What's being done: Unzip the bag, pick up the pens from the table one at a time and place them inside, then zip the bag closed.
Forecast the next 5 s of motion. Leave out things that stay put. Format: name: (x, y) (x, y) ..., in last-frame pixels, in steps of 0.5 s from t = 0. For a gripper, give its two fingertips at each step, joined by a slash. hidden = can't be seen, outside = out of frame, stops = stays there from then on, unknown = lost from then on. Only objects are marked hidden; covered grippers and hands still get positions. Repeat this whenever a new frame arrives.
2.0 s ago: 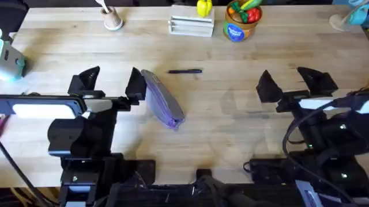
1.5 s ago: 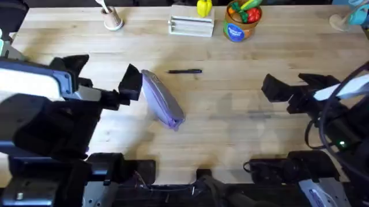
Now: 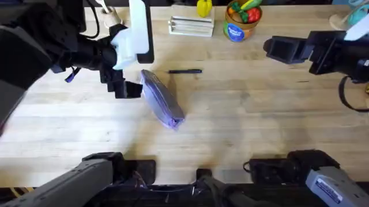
robot's left gripper: (142, 53)/(145, 84) (152, 67)/(150, 94) (153, 70)/(151, 96) (151, 83)/(151, 83) stops
robot's right gripper: (267, 42)/(296, 42) (267, 42)/(296, 42) (268, 41)/(295, 43) (251, 68)/(275, 77) (211, 107)/(235, 100) (177, 127)/(202, 115) (161, 132)/(186, 122) (158, 128)/(180, 119) (169, 121)/(176, 119) (173, 120)/(173, 120) (177, 123)/(177, 123)

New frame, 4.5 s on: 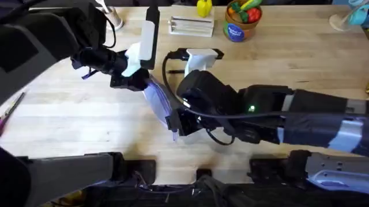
purple zippered pencil pouch: (163, 102) (163, 101) (165, 96) (168, 86) (167, 87) stops
robot's left gripper: (151, 83)/(151, 83) (151, 83)/(151, 84) (152, 83)/(152, 83) (153, 81)/(153, 81) (151, 81)/(151, 81) (150, 81)/(150, 81) (150, 81)/(150, 82) (152, 68)/(150, 94) (135, 64)/(137, 91) (130, 64)/(133, 91) (130, 64)/(133, 91)
robot's right gripper: (173, 120)/(173, 120) (177, 123)/(177, 123) (178, 105)/(178, 105) (190, 77)/(190, 77) (164, 76)/(164, 76) (144, 74)/(144, 74) (156, 64)/(177, 63) (174, 63)/(195, 56) (164, 88)/(180, 66) (162, 96)/(174, 69) (163, 77)/(163, 76)

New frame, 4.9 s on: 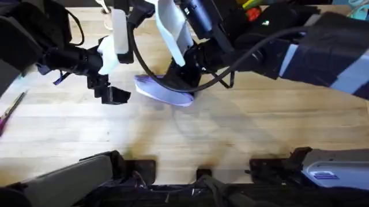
black pen: hidden hidden hidden hidden (185, 71) (185, 71) (185, 71) (185, 71) (185, 71) (186, 59) (187, 48)
robot's right gripper: (164, 77)/(164, 76) (163, 82)/(163, 82) (157, 90)/(162, 80) (154, 97)/(166, 75) (185, 50)/(206, 28) (202, 67)/(204, 39) (198, 77)/(198, 53) (195, 86)/(194, 64) (195, 85)/(194, 67) (194, 74)/(194, 74) (198, 49)/(198, 49)

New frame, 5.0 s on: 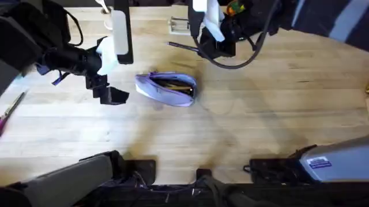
black pen: (187, 48) (196, 56) (178, 85) (174, 85) hidden hidden hidden (172, 90) stops
robot's left gripper: (128, 64)/(131, 92) (128, 64)/(131, 92) (128, 64)/(131, 92) (128, 64)/(131, 92) (128, 64)/(131, 92) (128, 64)/(131, 92) (132, 66)/(135, 93) (135, 69)/(140, 92) stops
robot's right gripper: (198, 51)/(198, 51) (212, 61)/(212, 61) (197, 87)/(197, 87) (182, 83)/(182, 82) (169, 94)/(170, 81) (169, 100)/(170, 76) (158, 75)/(174, 53) (146, 64)/(170, 57) (139, 75)/(161, 75) (130, 76)/(152, 77) (129, 78)/(152, 77)

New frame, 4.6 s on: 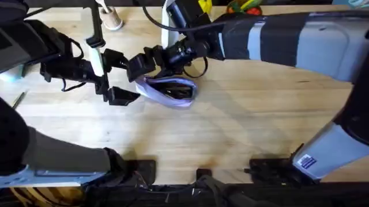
robot's left gripper: (135, 70)/(141, 92) (136, 70)/(141, 92) (136, 70)/(141, 92) (136, 70)/(141, 92) (138, 67)/(144, 90) (148, 83)/(148, 84) (149, 84)/(149, 84) (153, 82)/(153, 82) (149, 85)/(149, 85) (149, 85)/(149, 85) (148, 81)/(149, 90)
robot's right gripper: (130, 77)/(152, 78) (131, 78)/(152, 77) (141, 78)/(145, 78) (142, 75)/(142, 75) (141, 71)/(141, 71) (142, 70)/(142, 70) (168, 70)/(168, 70) (196, 61)/(196, 61) (224, 72)/(224, 72) (220, 52)/(228, 53) (202, 49)/(227, 45)

